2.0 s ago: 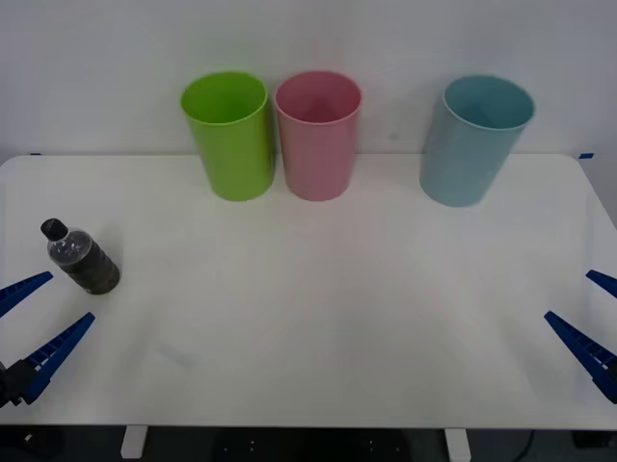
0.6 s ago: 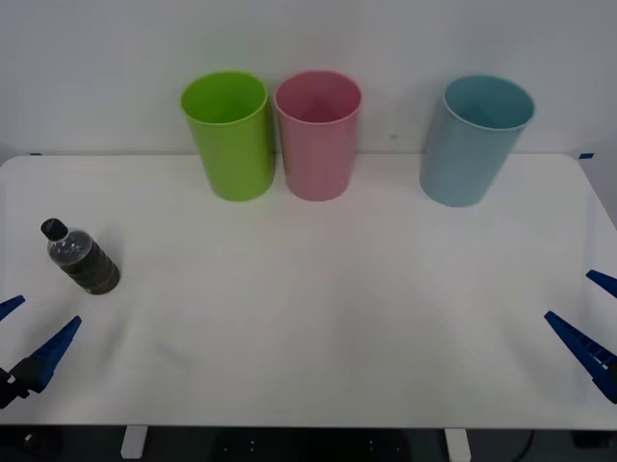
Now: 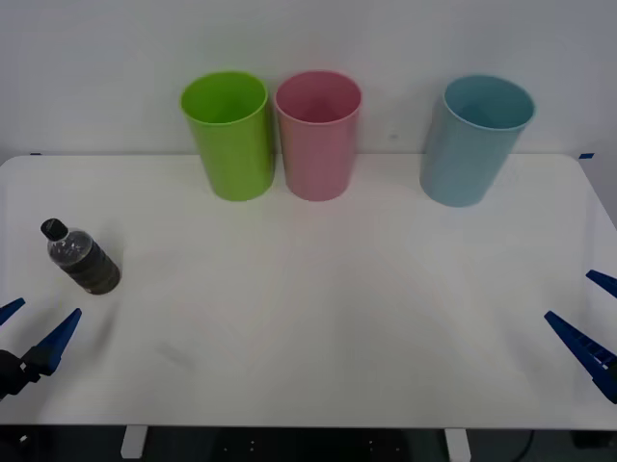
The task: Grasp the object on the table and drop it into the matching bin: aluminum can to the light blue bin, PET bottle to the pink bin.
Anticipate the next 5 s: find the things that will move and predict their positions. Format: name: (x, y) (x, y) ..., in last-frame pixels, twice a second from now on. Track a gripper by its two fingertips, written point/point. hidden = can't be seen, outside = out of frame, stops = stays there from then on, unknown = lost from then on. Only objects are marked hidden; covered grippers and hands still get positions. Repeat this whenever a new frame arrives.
PET bottle with black cap: (83, 259) (83, 259) (83, 259) (83, 259) (83, 259) (83, 258) (82, 256) (79, 244) (83, 214) (89, 171) (103, 127)
robot's left gripper: (74, 311)/(21, 302) (78, 293)/(26, 289) (86, 279)/(33, 278) (106, 264)/(54, 263) (115, 252)/(65, 252) (106, 252)/(73, 252) (94, 252)/(84, 251) (91, 240)/(81, 240) (98, 207)/(88, 207) (107, 163)/(98, 164) (123, 118)/(114, 118)

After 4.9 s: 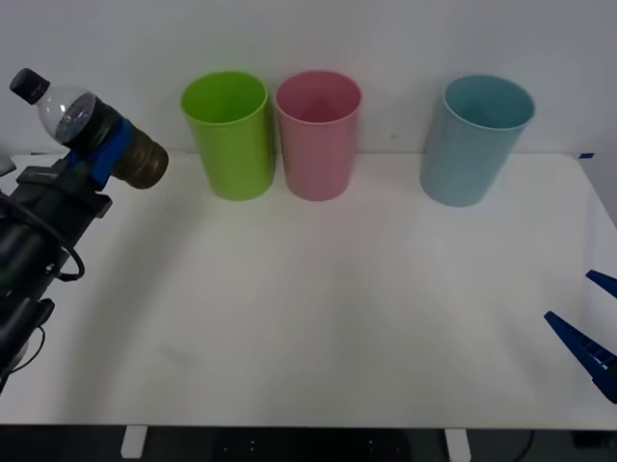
PET bottle with black cap: (94, 132) (158, 97) (221, 63) (271, 44) (301, 31) (314, 29) (320, 42) (325, 150) stops
robot's left gripper: (117, 123)/(108, 124) (169, 83)/(160, 84) (237, 49)/(228, 50) (280, 36)/(270, 37) (313, 22)/(302, 22) (325, 23)/(314, 23) (343, 23)/(306, 23) (347, 25)/(292, 30) (315, 39)/(265, 45) (268, 65)/(223, 68) (222, 99)/(182, 94)

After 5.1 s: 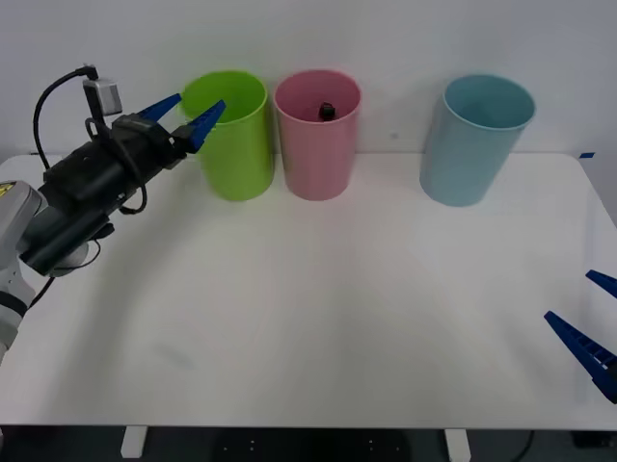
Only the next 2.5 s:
robot's left gripper: (216, 104)/(177, 98) (163, 147)/(124, 132) (110, 194)/(71, 171) (78, 237)/(40, 208) (22, 287)/outside (1, 326)/outside

